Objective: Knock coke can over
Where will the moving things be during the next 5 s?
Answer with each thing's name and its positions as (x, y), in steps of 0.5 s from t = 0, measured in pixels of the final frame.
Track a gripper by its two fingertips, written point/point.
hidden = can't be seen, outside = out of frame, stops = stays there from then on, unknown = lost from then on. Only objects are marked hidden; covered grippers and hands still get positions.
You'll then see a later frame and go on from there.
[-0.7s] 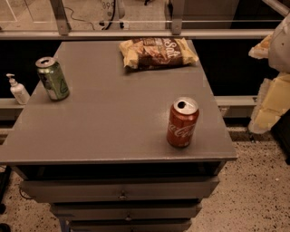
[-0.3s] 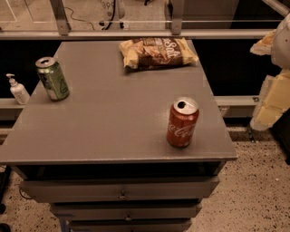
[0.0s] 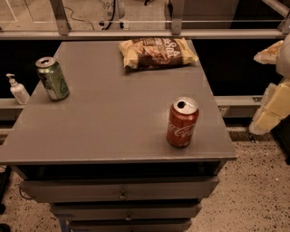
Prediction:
red coke can: (182, 123) (182, 123) (181, 123) (180, 123) (179, 124) (172, 128) (172, 126) (179, 108) (180, 91) (174, 81) (162, 82)
robot gripper: (255, 58)/(254, 132) (243, 71)/(233, 131) (224, 80)/(210, 135) (201, 86)/(187, 141) (178, 92)/(164, 146) (166, 106)/(155, 140) (166, 110)/(157, 130) (172, 93)/(166, 112) (172, 78)/(167, 98) (164, 71)/(163, 91) (149, 76)/(153, 96)

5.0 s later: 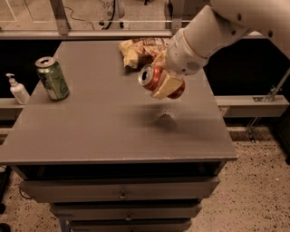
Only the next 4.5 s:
red coke can: (162, 82) (159, 91) (157, 101) (155, 106) (159, 112) (153, 107) (150, 103) (147, 101) (146, 99) (144, 97)
robot gripper: (149, 76)/(153, 96) (146, 85)/(153, 108) (144, 94)/(153, 118) (142, 98)/(155, 124) (134, 94)/(164, 135) (132, 91)/(170, 137) (134, 88)/(173, 137) (138, 85)/(175, 135) (158, 76)/(186, 128) (189, 68)/(204, 123)

